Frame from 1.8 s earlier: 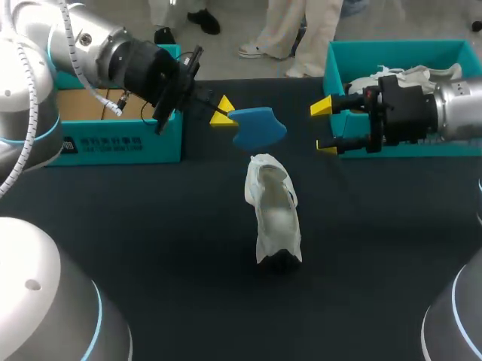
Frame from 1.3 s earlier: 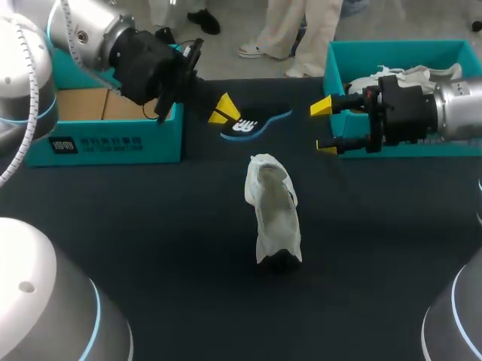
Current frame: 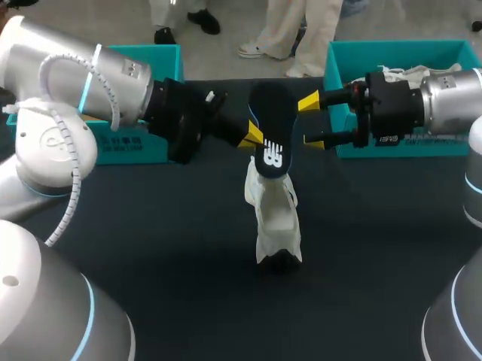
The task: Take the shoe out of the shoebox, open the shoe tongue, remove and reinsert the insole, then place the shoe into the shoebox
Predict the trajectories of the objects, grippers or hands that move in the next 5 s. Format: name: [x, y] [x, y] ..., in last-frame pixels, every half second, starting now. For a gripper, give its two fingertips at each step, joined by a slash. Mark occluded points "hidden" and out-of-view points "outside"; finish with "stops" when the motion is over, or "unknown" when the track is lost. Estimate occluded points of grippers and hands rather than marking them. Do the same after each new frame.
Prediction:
black and blue insole: [273, 129] [274, 129] [279, 132] [279, 132] [281, 136] [279, 143] [278, 145] [276, 144] [274, 141] stops
robot's left gripper: [259, 139]/[259, 140] [267, 141]/[267, 142] [272, 145]/[271, 146] [273, 145]/[268, 149] [265, 133]/[239, 155] [266, 118]/[228, 139] [272, 101]/[229, 118] [276, 98]/[231, 110] [286, 83]/[239, 96] stops
robot's right gripper: [299, 108]/[305, 139] [291, 114]/[294, 130] [286, 116]/[288, 128] [286, 124]/[287, 126] [288, 129]/[289, 130] [286, 135]/[286, 136] [284, 139]/[285, 140] [284, 138]/[285, 139] [282, 134]/[282, 135] stops

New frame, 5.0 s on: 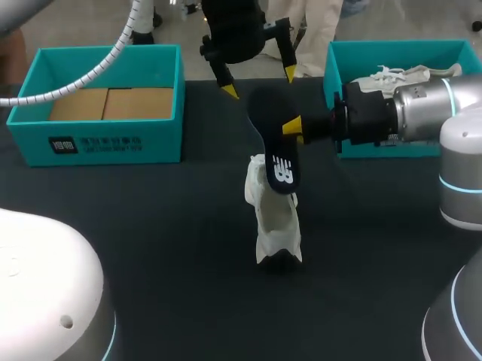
black and blue insole: [275, 138] [285, 137] [289, 136] [291, 134] [292, 129] [291, 124] [286, 122] [281, 123] [278, 125] [277, 126] [270, 129]
robot's left gripper: [286, 80]/[239, 94] [273, 76]/[232, 96] [268, 81]/[230, 103] [275, 70]/[243, 101] [265, 82]/[241, 115] [263, 91]/[247, 126] [265, 90]/[257, 126] [272, 97]/[269, 121] [274, 105]/[273, 116] [275, 110]/[274, 113] [269, 115]/[269, 118]
robot's right gripper: [282, 132]/[282, 134] [294, 130]/[294, 131] [298, 131]/[298, 133] [299, 129]/[299, 130] [300, 124]/[300, 126] [300, 116]/[300, 118] [295, 114]/[295, 116] [288, 115]/[288, 117] [284, 117]/[285, 119] [283, 117]/[283, 120] [302, 108]/[307, 134]

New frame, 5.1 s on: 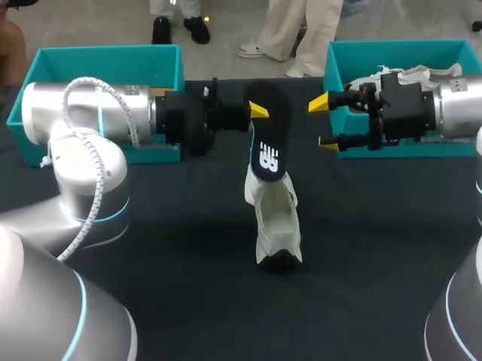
black and blue insole: [268, 130] [264, 128] [264, 130] [265, 129] [266, 127] [271, 135] [259, 141] [254, 142] [251, 141] [250, 147] [253, 176]
robot's left gripper: [267, 115]/[267, 118] [263, 113]/[262, 116] [262, 116]/[261, 119] [262, 115]/[262, 118] [264, 113]/[263, 116] [268, 115]/[267, 117] [259, 128]/[258, 131] [251, 133]/[249, 136] [251, 133]/[249, 136] [251, 135]/[250, 139] [257, 170]/[255, 173]
robot's right gripper: [307, 109]/[315, 139] [323, 113]/[338, 144] [335, 128]/[352, 156] [366, 146]/[388, 169] [382, 161]/[405, 184] stops

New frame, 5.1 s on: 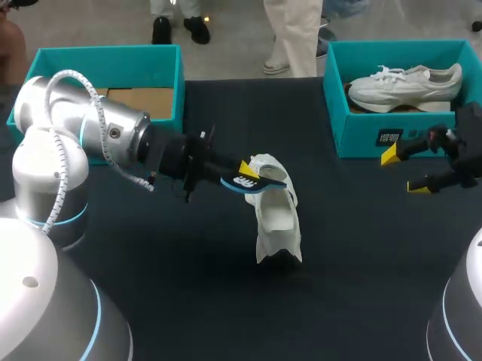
black and blue insole: [254, 182] [254, 181] [262, 191] [268, 201] [276, 210] [285, 212] [292, 211] [298, 211] [298, 210] [296, 208] [293, 206]
robot's left gripper: [257, 178]/[256, 181] [257, 179]/[256, 182] [264, 188]/[263, 192] [267, 189]/[266, 192] [279, 206]/[278, 209] [280, 207]/[279, 210] [284, 208]/[283, 211] [297, 207]/[296, 210] [297, 207]/[297, 210] [294, 205]/[294, 208] [293, 205]/[293, 208]

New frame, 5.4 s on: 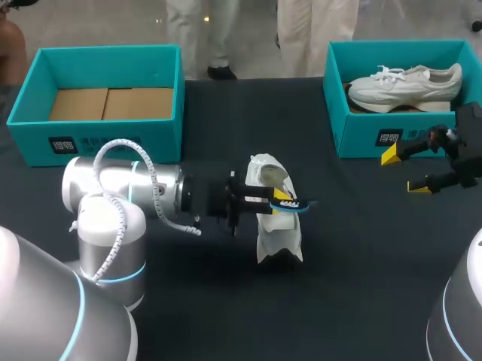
black and blue insole: [291, 205] [288, 205] [285, 206] [283, 208] [280, 212] [278, 215] [278, 216] [276, 215] [277, 213] [277, 211] [276, 207]
robot's left gripper: [291, 202]/[291, 205] [284, 203]/[284, 206] [282, 206]/[282, 208] [280, 209]/[280, 211] [280, 210]/[279, 213] [274, 212]/[274, 214] [279, 204]/[278, 219] [272, 213]/[271, 216] [274, 211]/[274, 214] [278, 202]/[277, 218] [271, 214]/[271, 216]

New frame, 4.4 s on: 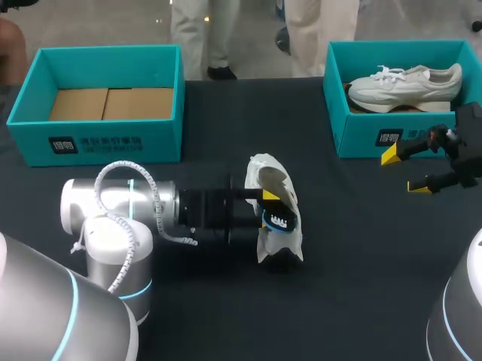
black and blue insole: [278, 212] [276, 208] [278, 203] [277, 205] [278, 202] stops
robot's left gripper: [277, 202]/[277, 215] [273, 215]/[272, 217] [275, 211]/[275, 213] [276, 201]/[275, 218] [269, 216]/[269, 217] [271, 210]/[271, 212] [272, 208]/[271, 221] [272, 213]/[272, 214] [275, 205]/[274, 213] [273, 213]/[272, 222] [271, 215]/[271, 216]

